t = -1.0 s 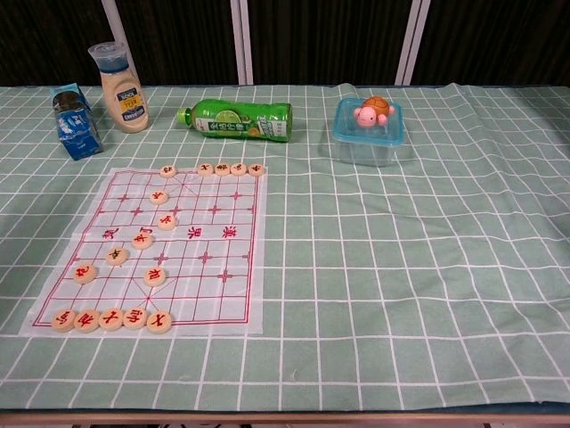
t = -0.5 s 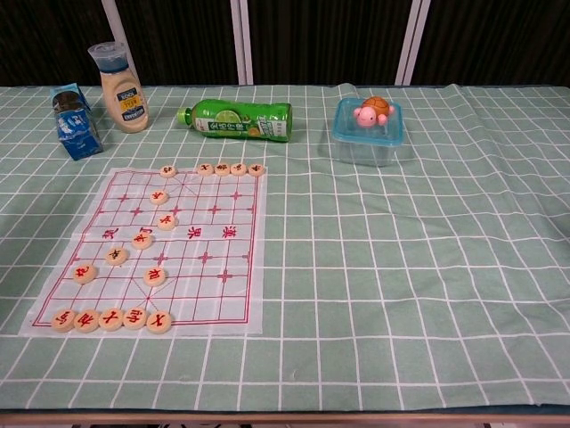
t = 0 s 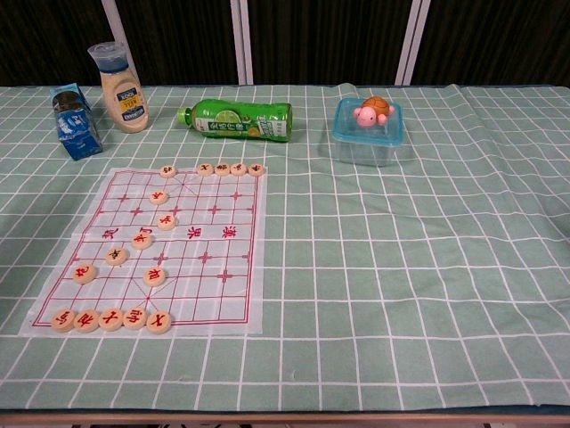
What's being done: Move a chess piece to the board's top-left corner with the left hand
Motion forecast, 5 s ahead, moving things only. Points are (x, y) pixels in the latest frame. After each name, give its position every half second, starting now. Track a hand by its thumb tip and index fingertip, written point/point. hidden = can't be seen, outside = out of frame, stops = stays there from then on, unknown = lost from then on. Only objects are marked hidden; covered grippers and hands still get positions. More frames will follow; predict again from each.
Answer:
left robot hand: outside outside outside (6, 215)/(29, 171) (32, 248)/(52, 215) (49, 274)/(68, 246) (64, 276)/(80, 253) (73, 277)/(86, 257) (76, 280)/(88, 257) (78, 285)/(90, 261) (78, 287)/(89, 264)

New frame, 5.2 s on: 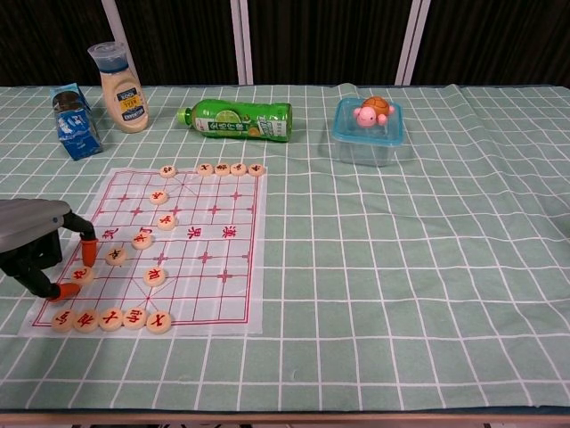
round wooden chess piece with red character: (82, 276) (85, 265) (87, 230) (88, 192) (86, 171) (89, 162) (106, 164) (128, 165) (135, 169) stops
left robot hand: (78, 287)/(89, 265) (81, 272)/(92, 254) (83, 237)/(93, 220) (86, 199)/(92, 183) (86, 177)/(91, 162) (89, 168)/(93, 154) (106, 168)/(110, 155) (127, 170)/(131, 157) (135, 175)/(138, 162) (135, 176)/(137, 163) (134, 175)/(138, 156)

